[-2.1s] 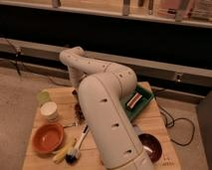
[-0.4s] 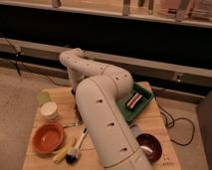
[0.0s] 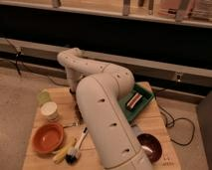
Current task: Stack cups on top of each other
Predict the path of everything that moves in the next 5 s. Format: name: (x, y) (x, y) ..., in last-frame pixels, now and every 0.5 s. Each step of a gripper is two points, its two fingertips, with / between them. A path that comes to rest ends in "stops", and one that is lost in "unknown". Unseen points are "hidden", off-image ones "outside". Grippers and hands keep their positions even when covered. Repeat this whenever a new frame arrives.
dark metal cup: (76, 95) (75, 95) (75, 95) (75, 96) (71, 95) (65, 93) (56, 92) (47, 91) (39, 93) (35, 92) (36, 92)
robot gripper: (74, 98)/(85, 93) (74, 97)/(83, 93) (74, 97)/(80, 93) (74, 98)/(80, 94) (70, 96)/(76, 92) (64, 93)/(70, 90) (55, 92)/(61, 89) (46, 91)/(52, 89) (39, 92)/(45, 90) (35, 92)/(41, 90) (37, 92)/(43, 90)

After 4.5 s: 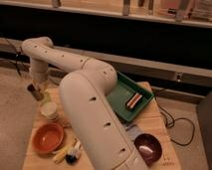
dark metal cup: (35, 92) (36, 92) (38, 91) (39, 91) (40, 91) (42, 90) (43, 90) (45, 90) (50, 93) (54, 95) (57, 92)
light green plastic cup: (44, 99) (44, 98) (44, 98) (45, 98) (45, 98) (45, 97) (45, 97) (46, 97) (48, 95) (51, 93) (54, 90)
robot gripper: (35, 92)/(41, 90) (37, 92)/(43, 90) (38, 91)/(44, 89) (39, 91)/(46, 89) (41, 90)/(47, 89) (42, 90)/(49, 88) (44, 90)/(50, 88) (44, 88)/(52, 87) (42, 84)/(58, 86) (40, 82)/(61, 84) (41, 82)/(61, 84)

